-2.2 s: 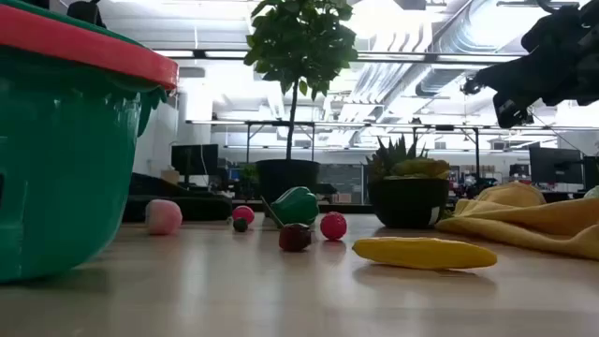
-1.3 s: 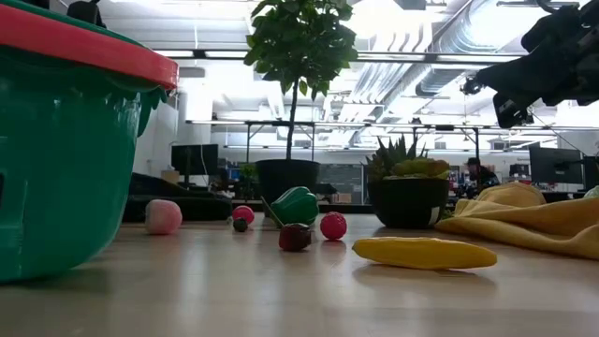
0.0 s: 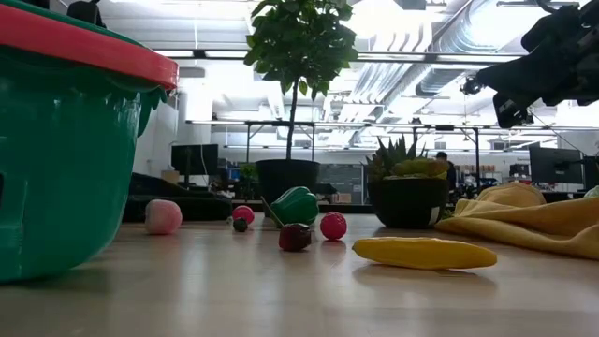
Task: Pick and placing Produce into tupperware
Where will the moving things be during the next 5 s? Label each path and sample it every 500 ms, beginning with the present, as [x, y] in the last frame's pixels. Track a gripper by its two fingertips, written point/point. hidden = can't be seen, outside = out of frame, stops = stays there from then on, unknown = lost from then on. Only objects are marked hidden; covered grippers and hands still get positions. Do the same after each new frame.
robot's right gripper: [477, 81]/[477, 81] [468, 85]/[468, 85] [464, 82]/[464, 82] [469, 33]/[469, 33] [458, 28]/[458, 28] [424, 32]/[436, 41] [422, 99]/[440, 103] [419, 148]/[436, 156] [415, 172]/[426, 175] [410, 156]/[410, 155] [408, 156]/[401, 155]

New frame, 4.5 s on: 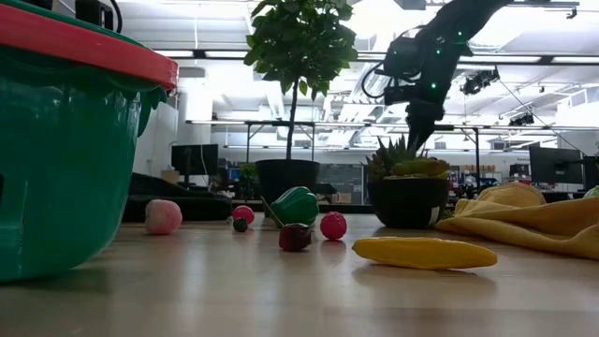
light green round fruit: hidden hidden hidden hidden hidden hidden hidden hidden hidden [410, 120] [414, 69]
robot's right gripper: [410, 156]/[410, 155] [408, 156]/[401, 155] [411, 172]/[403, 170] [405, 199]/[399, 197] [406, 208]/[399, 206] [409, 215]/[402, 212] [408, 215]/[403, 212] [405, 208]/[401, 206] [403, 170]/[406, 171] [404, 119]/[410, 127] [406, 59]/[407, 79]

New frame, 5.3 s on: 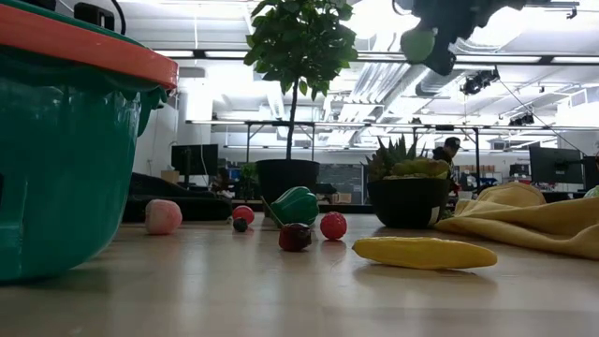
light green round fruit: [417, 44] [431, 16] hidden hidden hidden hidden hidden hidden hidden hidden hidden
robot's left gripper: [166, 94]/[167, 78] [166, 94]/[167, 78] [159, 91]/[160, 74] [150, 89]/[149, 70] [146, 53]/[142, 32] [144, 43]/[139, 22] [143, 60]/[139, 39] [145, 45]/[139, 24] [146, 44]/[140, 22] [146, 39]/[140, 18] outside
robot's right gripper: [415, 33]/[410, 60] outside/[419, 17] outside outside outside outside outside outside outside outside outside

